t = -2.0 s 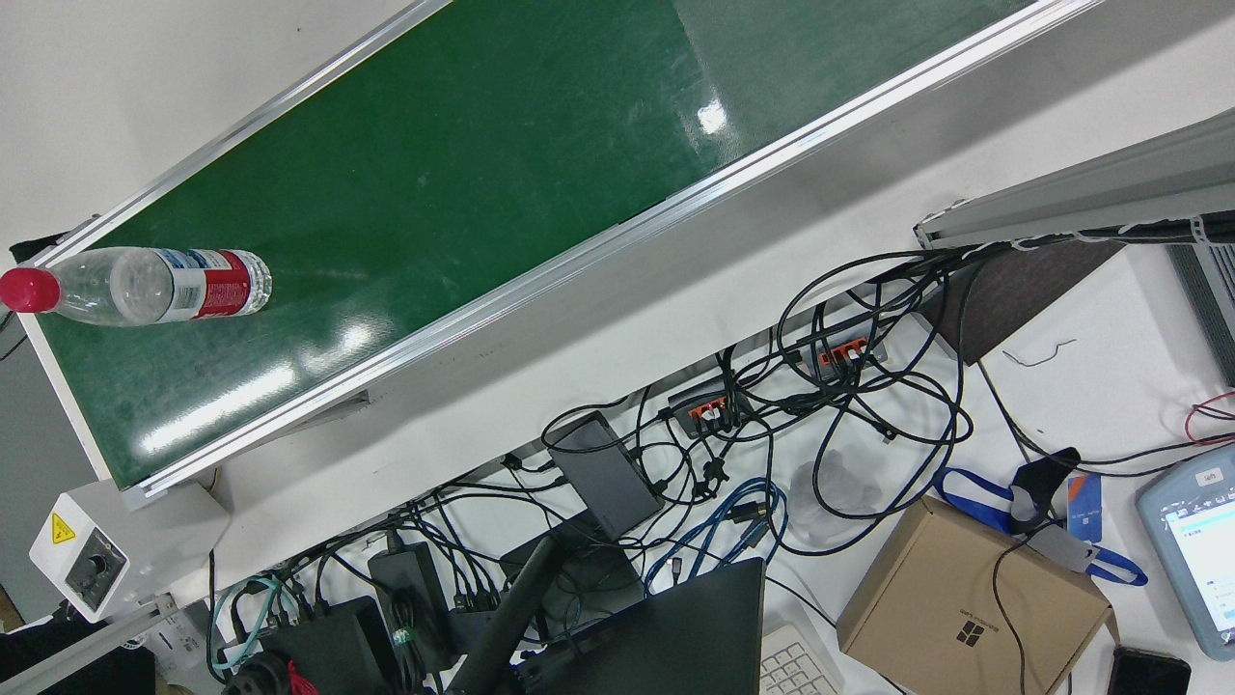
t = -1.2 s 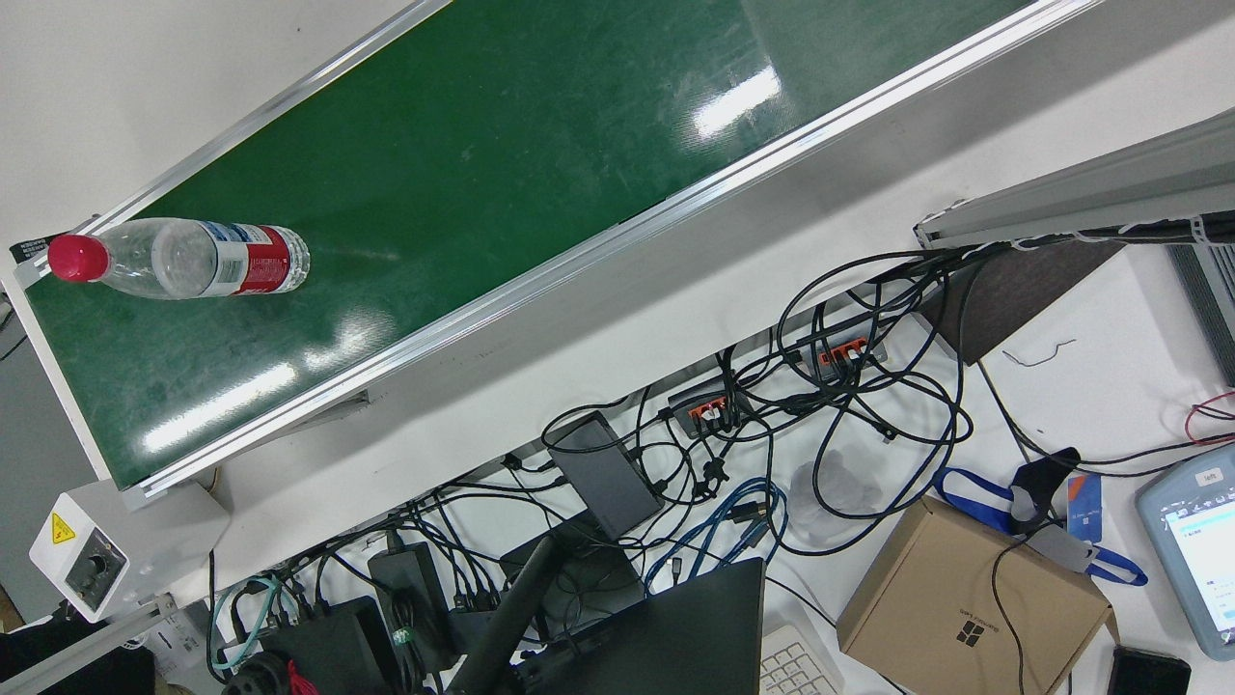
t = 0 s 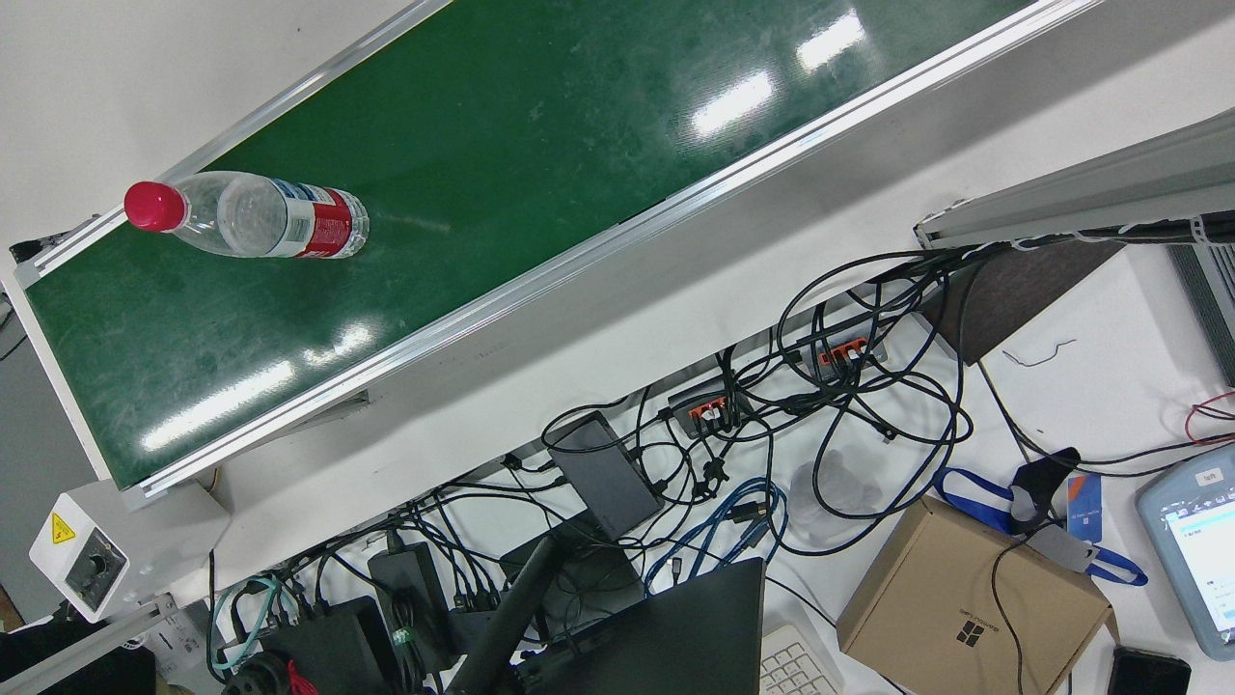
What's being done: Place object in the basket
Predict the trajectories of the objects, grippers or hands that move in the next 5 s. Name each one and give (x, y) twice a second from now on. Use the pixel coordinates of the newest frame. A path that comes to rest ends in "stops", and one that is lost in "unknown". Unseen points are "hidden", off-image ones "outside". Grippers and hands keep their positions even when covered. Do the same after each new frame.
clear plastic water bottle with red cap: (255, 216) (287, 196) (318, 176) (353, 153) (391, 129) (431, 106) (473, 83) (514, 60) (557, 40) (601, 23) (639, 16)

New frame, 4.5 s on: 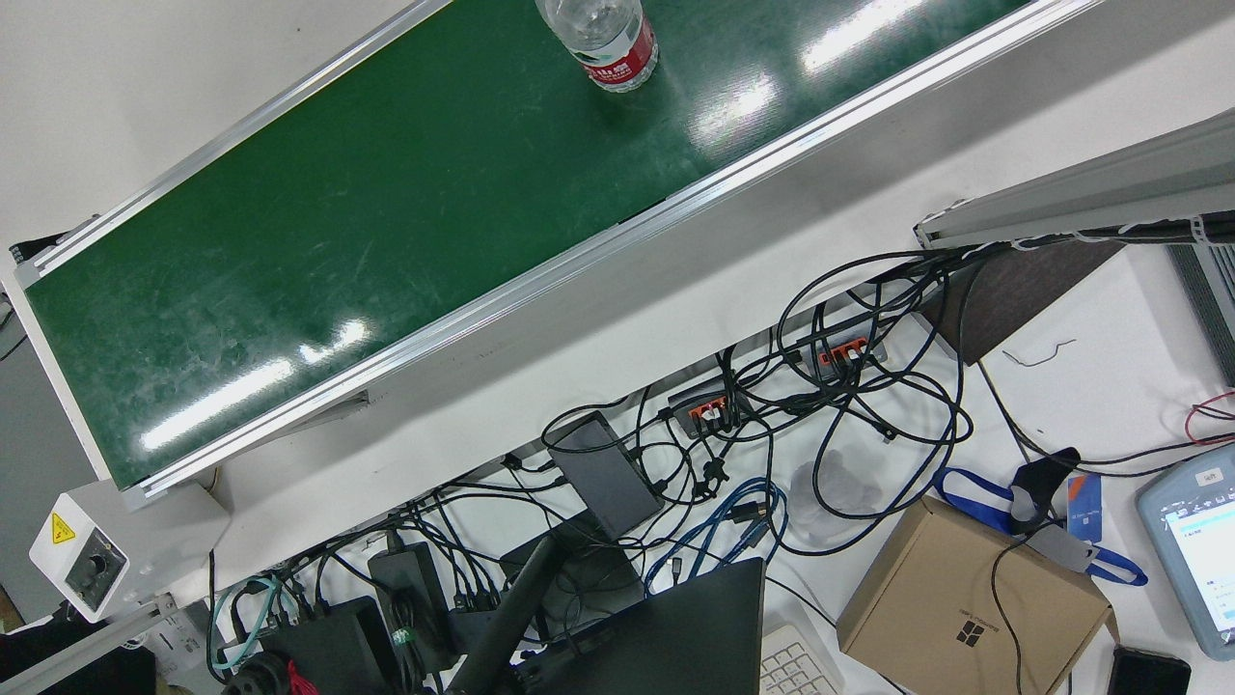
clear plastic water bottle with red cap: (598, 23) (636, 16) (674, 9) hidden hidden hidden hidden hidden hidden hidden hidden

